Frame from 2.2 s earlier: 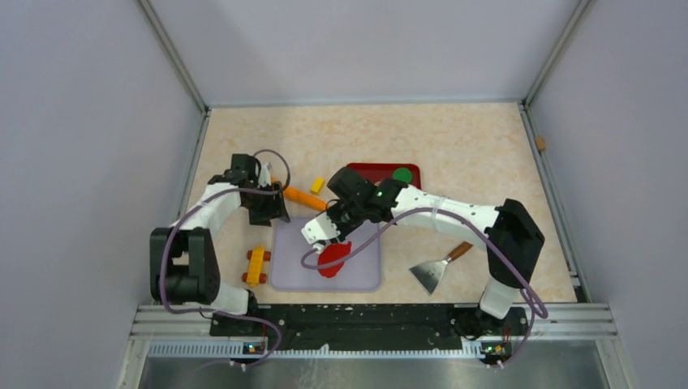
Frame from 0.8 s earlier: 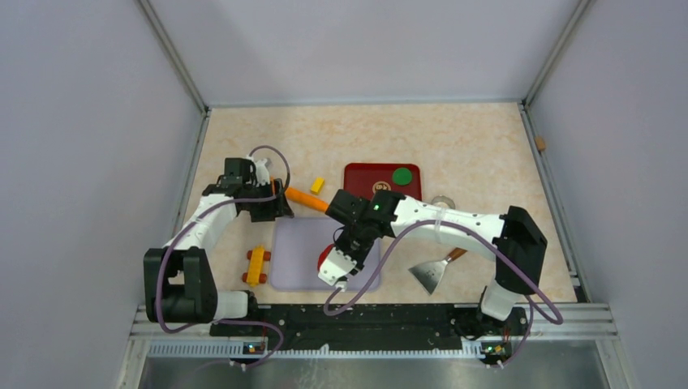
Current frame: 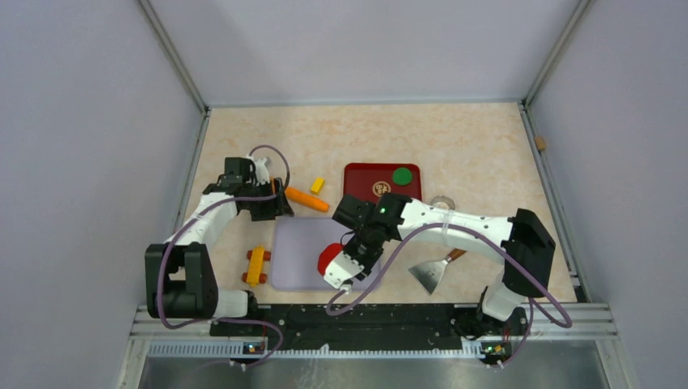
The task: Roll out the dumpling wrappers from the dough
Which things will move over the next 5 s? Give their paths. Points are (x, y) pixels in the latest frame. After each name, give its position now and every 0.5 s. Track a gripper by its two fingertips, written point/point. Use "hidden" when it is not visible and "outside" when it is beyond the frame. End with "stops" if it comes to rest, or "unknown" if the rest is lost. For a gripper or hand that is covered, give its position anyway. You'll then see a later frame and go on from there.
wooden roller with handle: (354, 261) (359, 252) (342, 243) (345, 252) (348, 254) (352, 248) (352, 218) (362, 195) (373, 188) (386, 183) (393, 187)
robot's left gripper: (276, 217)/(292, 213) (277, 213)/(293, 210) (278, 223)/(293, 219) (278, 232)/(292, 227) (277, 235)/(291, 229) (277, 234)/(291, 228) (273, 229)/(288, 223) (271, 211)/(284, 208) (304, 197)/(308, 207) (306, 217)/(307, 226) (307, 219)/(307, 219)
robot's right gripper: (363, 265)/(355, 260) (368, 247)/(362, 240) (346, 236)/(341, 228) (357, 252)/(350, 245) (360, 253)/(353, 247) (374, 253)/(367, 247) (362, 212)/(364, 203) (369, 194)/(374, 189) (380, 182)/(385, 177) (399, 179)/(405, 175) (403, 184)/(409, 180)

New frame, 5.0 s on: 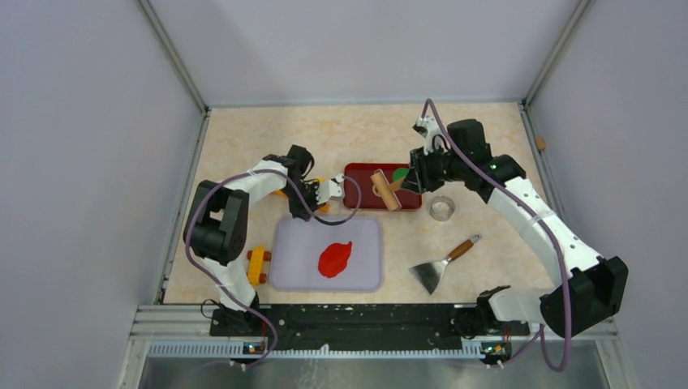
wooden roller with handle: (393, 187) (397, 208) (387, 223) (368, 226) (358, 230) (350, 236) (362, 227) (377, 217) (368, 223) (361, 226) (357, 229)
red dough: (334, 259) (347, 247) (358, 235) (359, 235) stops
lavender mat: (327, 254) (339, 243) (351, 232) (353, 231) (353, 231) (354, 231) stops
dark red tray: (383, 186) (384, 179) (387, 168) stops
green disc: (402, 176) (404, 170) (407, 161) (407, 161) (407, 161) hidden hidden (410, 157) stops
robot's left gripper: (307, 219)/(307, 219) (313, 212)/(313, 212) (324, 203)/(324, 203) stops
robot's right gripper: (403, 184)/(409, 180) (411, 204)/(417, 200) (393, 214)/(398, 212) (379, 214)/(384, 215) (372, 216)/(378, 216) (358, 225)/(363, 224) (369, 216)/(373, 214) (389, 209)/(394, 209) (384, 214)/(389, 215) (376, 217)/(382, 217) (373, 218)/(379, 219)

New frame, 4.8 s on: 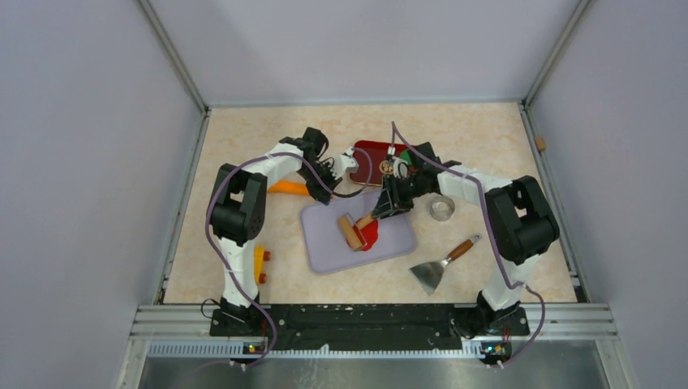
wooden roller with handle: (359, 228) (353, 232) (362, 234) (373, 234) (374, 235) (364, 229) (367, 232) (375, 239) (381, 241) (394, 245) (385, 232)
robot's right gripper: (375, 218)/(380, 218) (370, 221)/(376, 222) (373, 225)/(377, 223) (389, 218)/(386, 209) (387, 232)/(381, 225) (378, 232)/(371, 226) (369, 202)/(365, 194) (389, 236)/(383, 229) (399, 243)/(391, 239) (401, 240)/(394, 234) (390, 219)/(385, 211)

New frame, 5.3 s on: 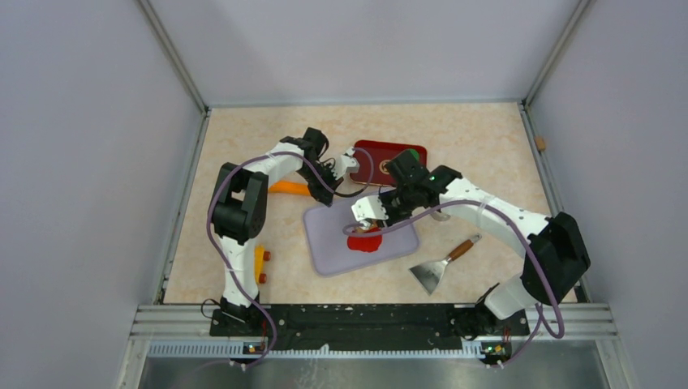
wooden roller with handle: (372, 220) (375, 230) (376, 231) (382, 237) (387, 239) (387, 234) (375, 228) (380, 224) (388, 221) (391, 213) (394, 204)
robot's right gripper: (385, 218)/(381, 210) (388, 229)/(383, 222) (389, 231)/(384, 223) (394, 236)/(389, 228) (402, 248)/(396, 240) (397, 224)/(399, 219) (390, 215)/(395, 216) (400, 213)/(406, 215) (407, 213)/(415, 214) (414, 207)/(424, 208) (416, 187)/(421, 186)

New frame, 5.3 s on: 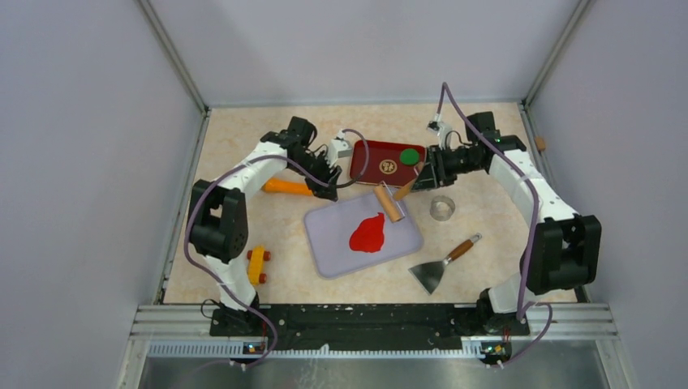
wooden roller with handle: (396, 199) (384, 217) (361, 234) (352, 237) (378, 219) (377, 237) (366, 238) (366, 229) (372, 229) (375, 228) (379, 229)
robot's left gripper: (332, 191)/(337, 199) (308, 229)/(318, 231) (308, 234)/(318, 234) (310, 227)/(321, 227) (315, 208)/(324, 210) (313, 211)/(321, 213) (310, 209)/(319, 211) (355, 199)/(360, 217) (369, 211)/(374, 228) (383, 214)/(384, 221) (386, 226)/(387, 233)
robot's right gripper: (411, 189)/(416, 188) (397, 207)/(401, 207) (387, 225)/(392, 225) (376, 228)/(381, 227) (393, 205)/(396, 201) (401, 220)/(405, 216) (395, 231)/(399, 227) (378, 213)/(383, 212) (385, 214)/(389, 215) (389, 213)/(393, 215) (396, 226)/(401, 227)

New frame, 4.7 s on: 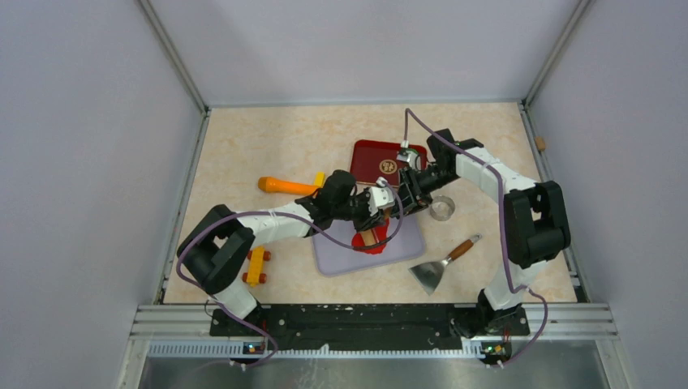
wooden roller with handle: (376, 227) (383, 230) (401, 229) (389, 226) (380, 224) (388, 227) (403, 221) (406, 218) (387, 229) (364, 239) (348, 236)
robot's left gripper: (384, 216)/(386, 223) (392, 228)/(393, 235) (413, 223)/(415, 230) (421, 207)/(422, 213) (390, 219)/(391, 225) (401, 220)/(402, 226) (419, 216)/(420, 222) (416, 210)/(417, 217) (397, 222)/(399, 228) (375, 233)/(377, 238) (356, 228)/(358, 233)
robot's right gripper: (391, 215)/(396, 217) (404, 227)/(410, 228) (426, 226)/(433, 227) (427, 206)/(433, 208) (404, 219)/(410, 220) (415, 223)/(423, 224) (432, 219)/(440, 219) (419, 208)/(424, 209) (404, 219)/(410, 220) (395, 237)/(400, 237) (373, 226)/(377, 226)

